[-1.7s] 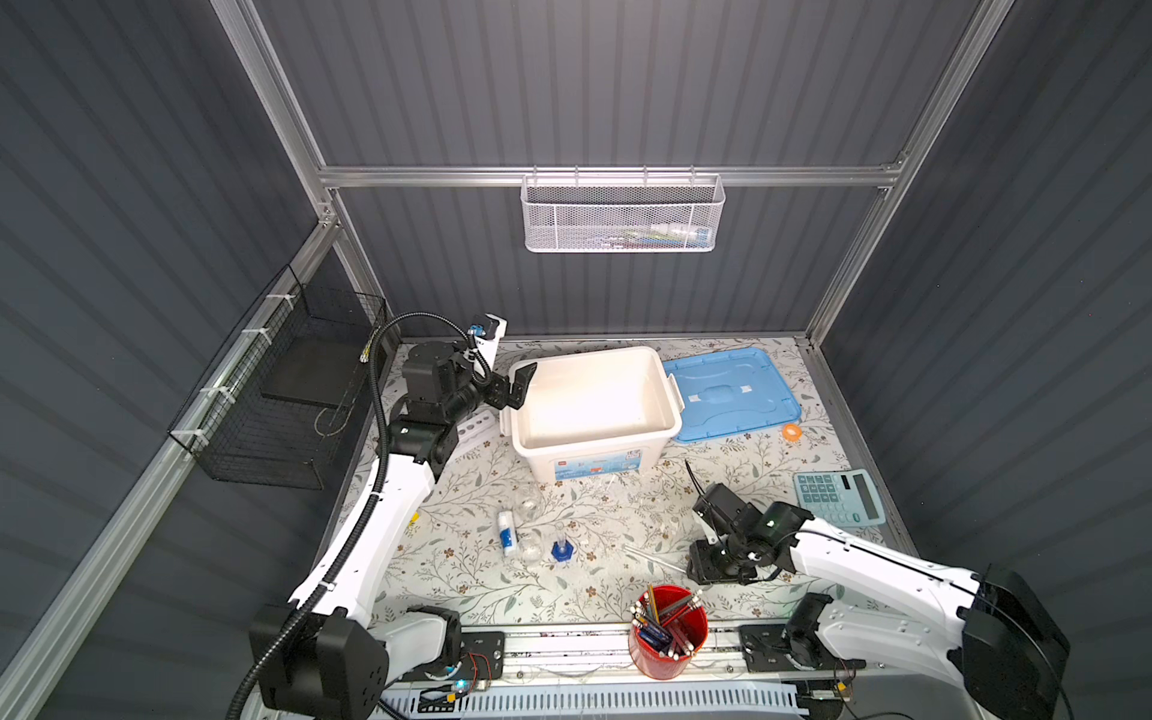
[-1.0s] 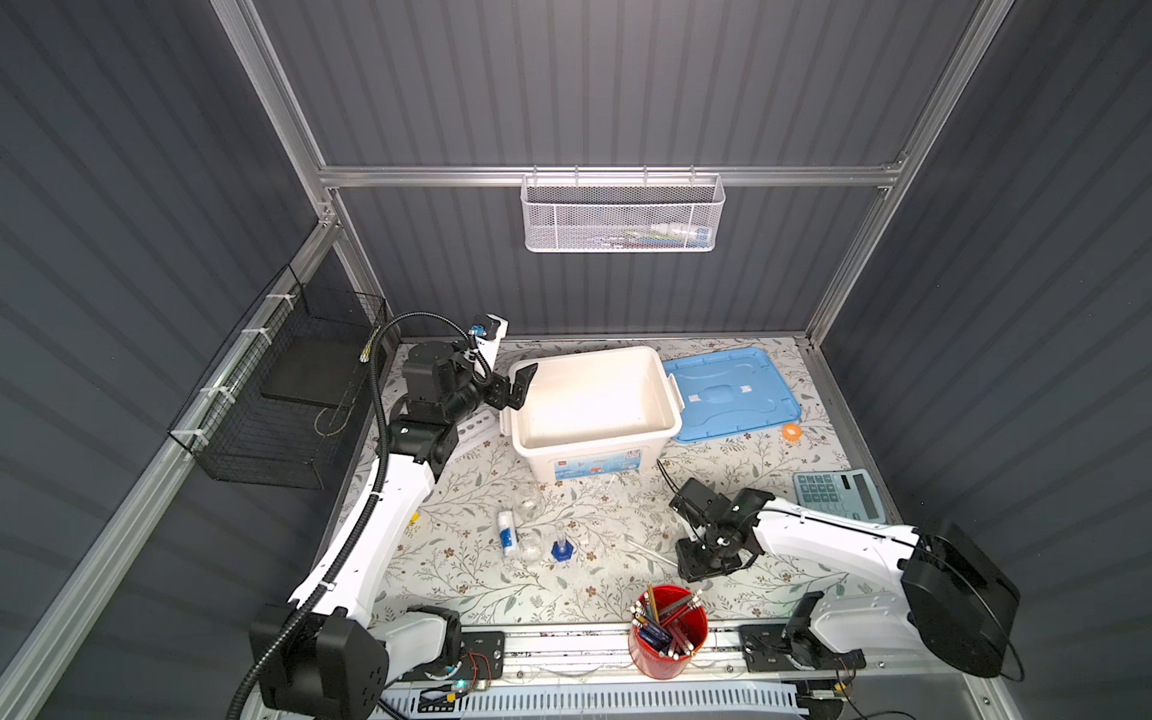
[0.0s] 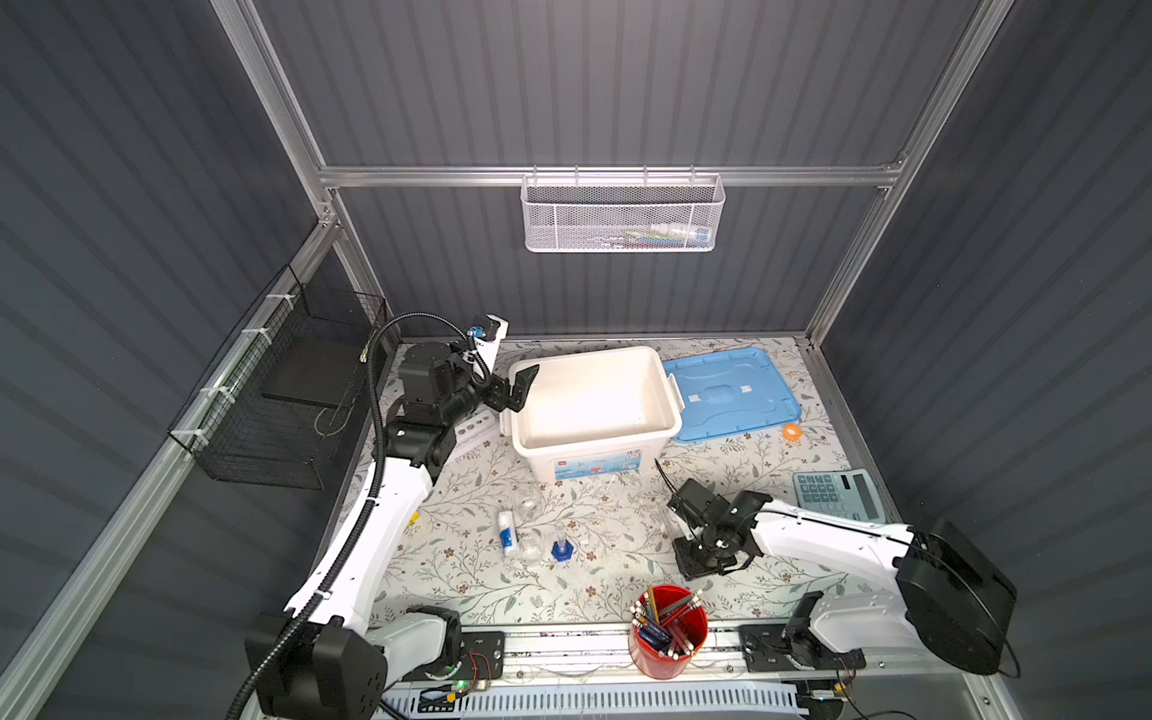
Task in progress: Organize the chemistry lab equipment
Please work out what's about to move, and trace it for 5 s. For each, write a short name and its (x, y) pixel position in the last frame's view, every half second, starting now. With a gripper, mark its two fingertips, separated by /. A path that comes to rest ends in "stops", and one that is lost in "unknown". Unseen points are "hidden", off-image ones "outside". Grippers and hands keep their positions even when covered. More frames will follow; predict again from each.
clear test tube with blue cap: (679, 542) (679, 536) (679, 526) (676, 499) (668, 480) (660, 472) (655, 475) stops
robot's left gripper: (493, 345)/(537, 367) (502, 346)/(543, 371) (508, 348)/(548, 375) (556, 374)/(584, 417) (610, 400)/(617, 449) (618, 419)/(614, 458) (630, 425)/(625, 461) (632, 428)/(628, 456) (633, 435)/(630, 452) (632, 437)/(630, 451) (628, 451)/(627, 458)
robot's right gripper: (682, 570)/(690, 568) (681, 569)/(688, 568) (684, 549)/(691, 547) (685, 526)/(691, 524) (677, 502)/(683, 499) (669, 500)/(674, 497) stops

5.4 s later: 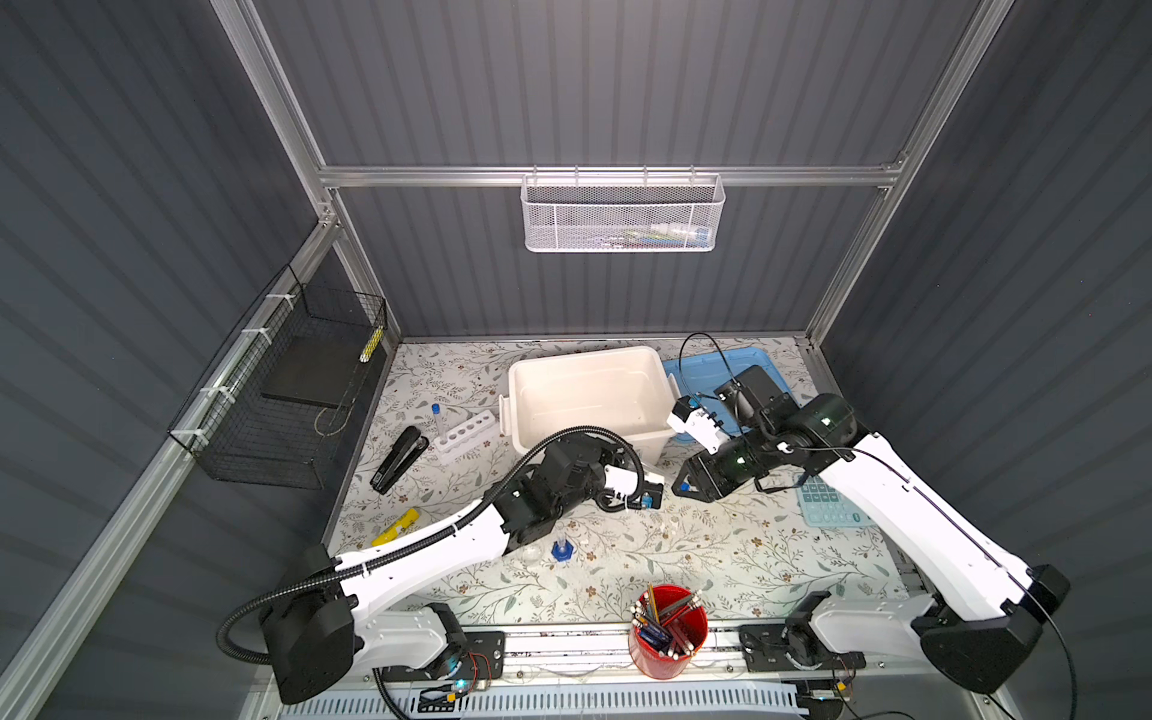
clear test tube with blue cap: (650, 473) (628, 430) (620, 402) (622, 395) (625, 399) (624, 398) (623, 394) (623, 391) (625, 397) (625, 402) (615, 404)
robot's left gripper: (630, 447)/(629, 453) (616, 422)/(619, 430) (616, 411)/(620, 418) (630, 416)/(633, 422) (631, 418)/(633, 425) (631, 419)/(633, 425) (632, 417)/(634, 423) (628, 405)/(638, 436) (611, 395)/(624, 436) (597, 370)/(611, 405) (610, 357)/(617, 384)
robot's right gripper: (675, 491)/(689, 483) (715, 453)/(733, 443) (681, 442)/(693, 429) (653, 424)/(661, 409) (628, 418)/(633, 405) (618, 414)/(622, 403) (613, 410)/(616, 403) (613, 406)/(615, 400) (617, 407)/(620, 402) (617, 419)/(619, 413) (609, 416)/(611, 411)

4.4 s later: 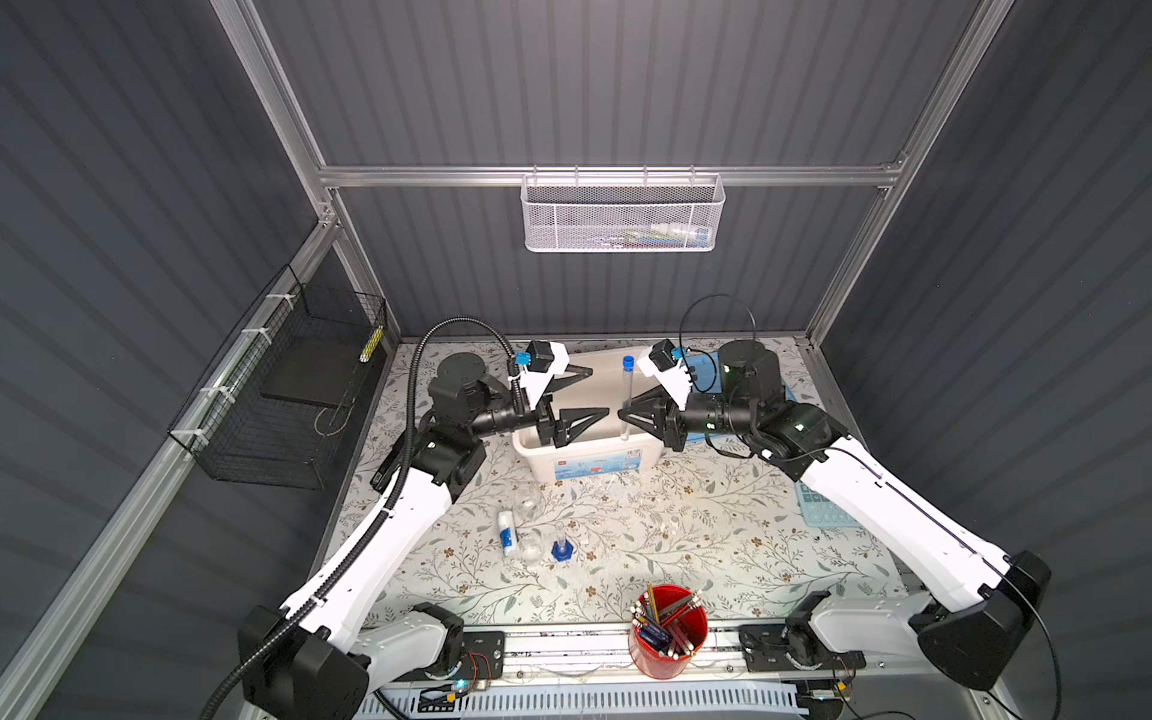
clear test tube with blue cap: (626, 401) (617, 404) (608, 406) (602, 404) (600, 404) (599, 406) (581, 400) (556, 389) hidden hidden hidden
robot's left gripper: (594, 373)/(608, 410) (609, 359)/(617, 387) (613, 358)/(618, 381) (617, 367)/(620, 385) (620, 371)/(622, 380) (621, 375)/(622, 381) (611, 370)/(613, 377) (532, 339)/(539, 342) (468, 346)/(477, 345) (448, 365)/(456, 363) (429, 383)/(436, 380)
robot's right gripper: (619, 414)/(622, 409) (611, 417)/(613, 412) (601, 420)/(603, 415) (595, 418)/(597, 412) (591, 419)/(593, 414) (592, 419)/(595, 414) (592, 421)/(598, 408) (608, 422)/(615, 407) (610, 422)/(617, 409) (609, 426)/(614, 413) (602, 428)/(608, 417)

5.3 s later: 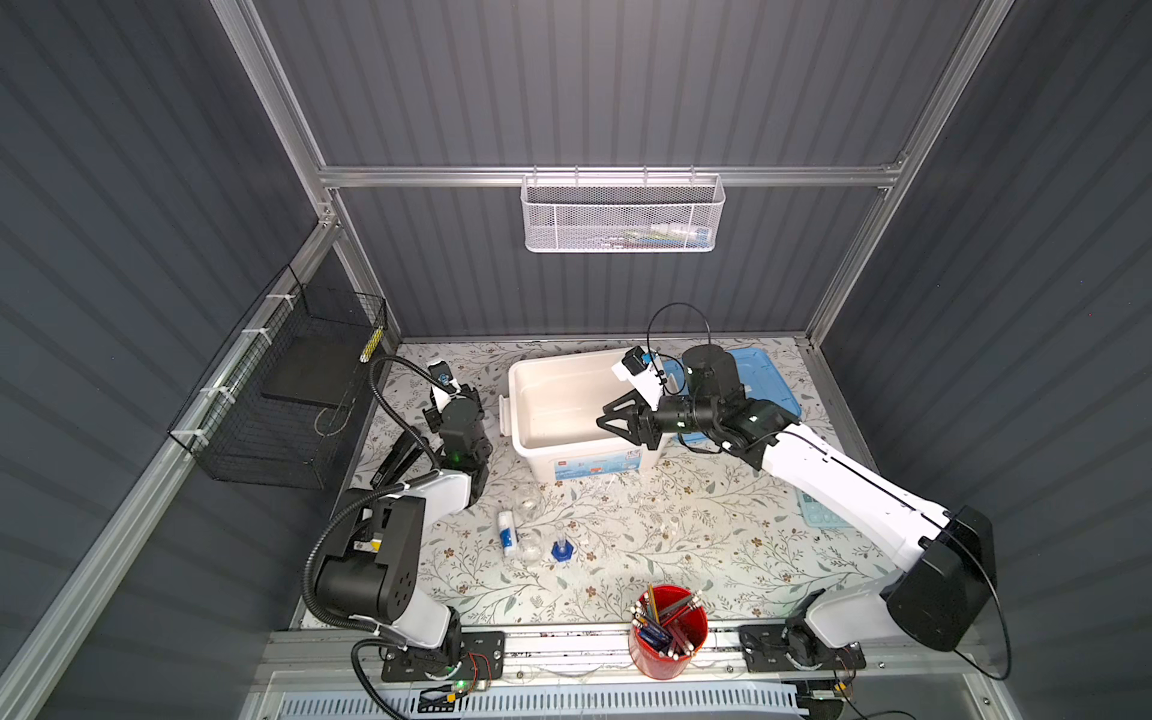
robot's left gripper: (433, 379)/(439, 377) (441, 383)/(448, 381) (445, 379)/(452, 377) (446, 377)/(453, 376) (443, 379)/(450, 376) (443, 381)/(450, 379) (446, 394)/(452, 392) (445, 397)/(451, 394) (439, 398)/(460, 391) (426, 396)/(468, 384) (422, 396)/(467, 383)

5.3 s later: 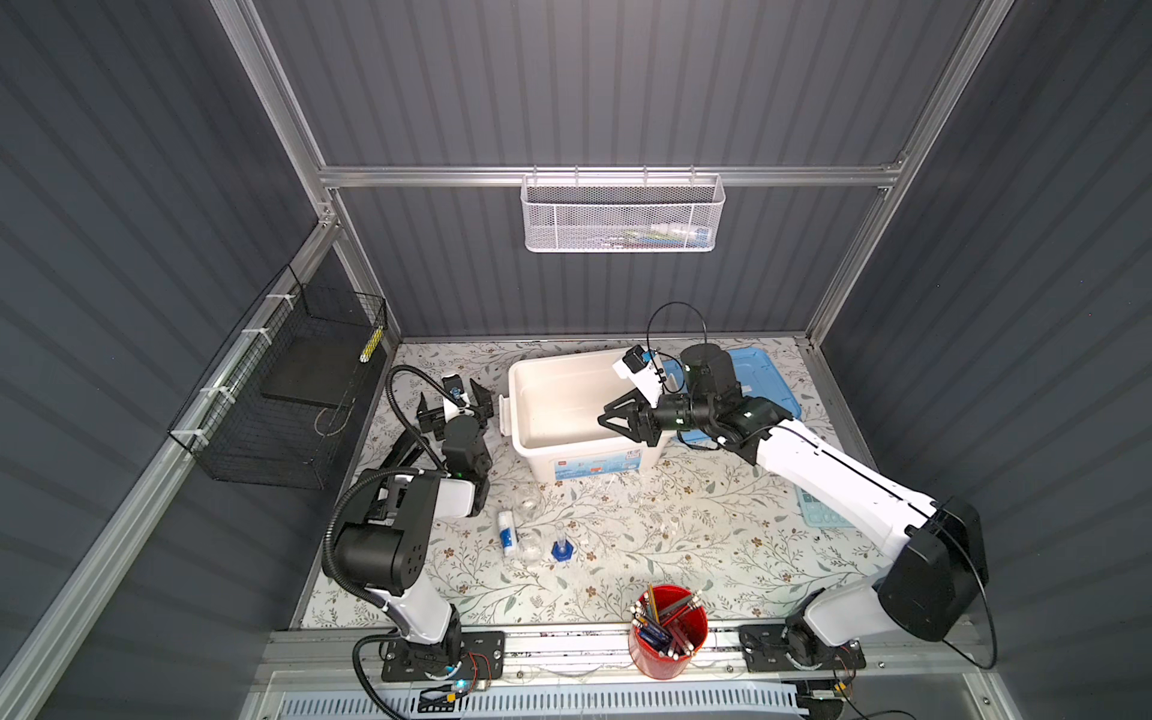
robot's left gripper: (422, 394)/(468, 381) (421, 385)/(468, 374) (408, 354)/(461, 345) (388, 335)/(450, 329) (455, 370)/(507, 385) (477, 390)/(523, 410) stops
robot's right gripper: (599, 421)/(605, 411) (601, 423)/(607, 413) (607, 420)/(614, 409) (614, 433)/(627, 418) (588, 492)/(602, 471) (568, 525)/(580, 504) (560, 536)/(571, 516) (556, 540)/(565, 522) stops

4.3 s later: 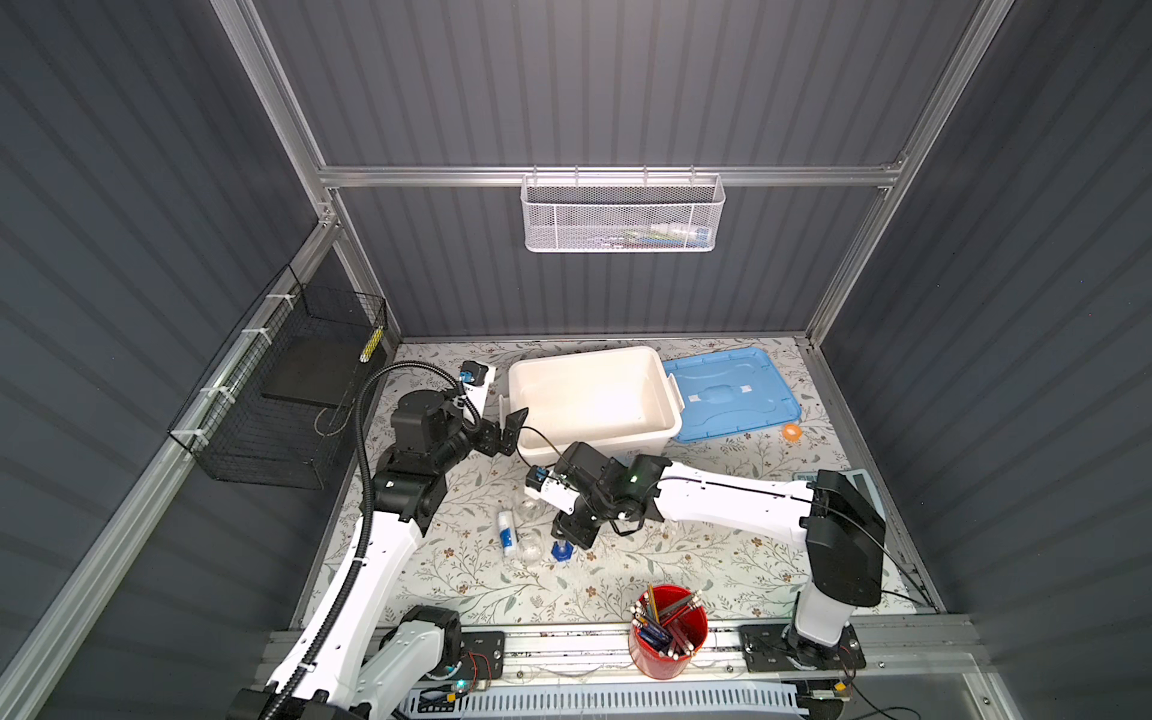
graduated cylinder with blue base: (562, 544) (562, 544) (562, 544) (562, 544) (562, 544) (563, 544) (563, 544) (562, 545) (572, 535) (583, 500) (601, 446)
robot's right gripper: (554, 536)/(560, 525) (554, 535)/(559, 525) (554, 535)/(561, 522) (556, 534)/(561, 523) (557, 536)/(563, 524) (558, 535)/(564, 524) (560, 536)/(566, 524) (562, 534)/(566, 526) (570, 530)/(574, 523) (581, 495)/(584, 488) (607, 443)/(610, 436)

